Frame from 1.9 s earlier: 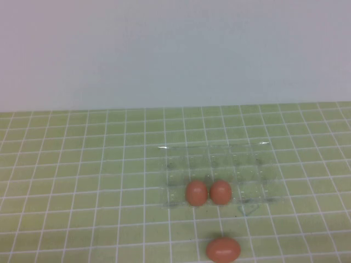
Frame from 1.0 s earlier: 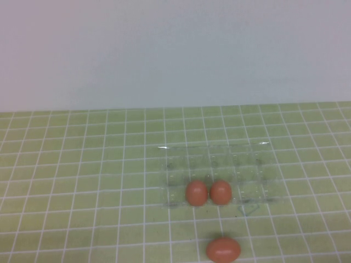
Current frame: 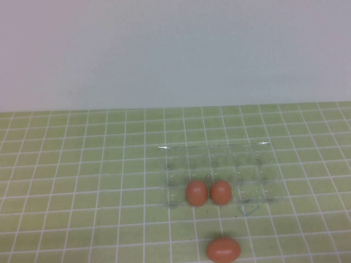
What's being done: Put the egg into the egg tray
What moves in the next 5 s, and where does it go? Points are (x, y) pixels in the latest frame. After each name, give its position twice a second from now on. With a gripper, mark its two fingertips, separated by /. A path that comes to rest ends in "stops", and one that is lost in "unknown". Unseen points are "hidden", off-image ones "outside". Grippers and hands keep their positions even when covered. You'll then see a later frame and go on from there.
robot's right gripper: outside outside outside outside outside (306, 147)/(306, 147) (246, 130)/(246, 130) (234, 185)/(234, 185) (238, 232)/(238, 231) (226, 262)/(221, 232) outside/(218, 238)

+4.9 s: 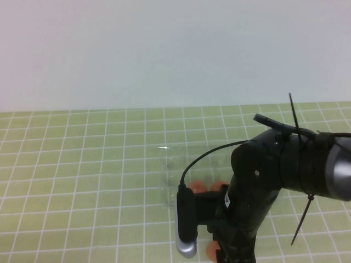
brown egg: (223, 250) (224, 250) (222, 251) (233, 206) (243, 161) (247, 161) (249, 170) (248, 177) (247, 183) (246, 189) (246, 190)
robot's right gripper: outside/(219, 240) outside/(218, 240) outside/(223, 243) (206, 237)/(210, 214) (237, 171)/(254, 156) (241, 159)/(261, 149) (239, 176)/(258, 167) (238, 182)/(258, 173) (236, 184)/(259, 173) (261, 171)/(262, 171) (338, 136)/(339, 136)

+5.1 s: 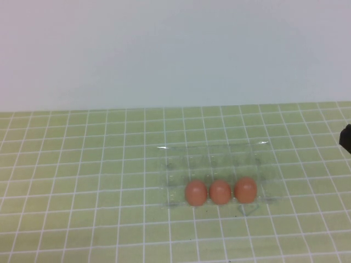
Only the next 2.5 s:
robot's right gripper: (344, 134)/(344, 134) outside outside outside stops

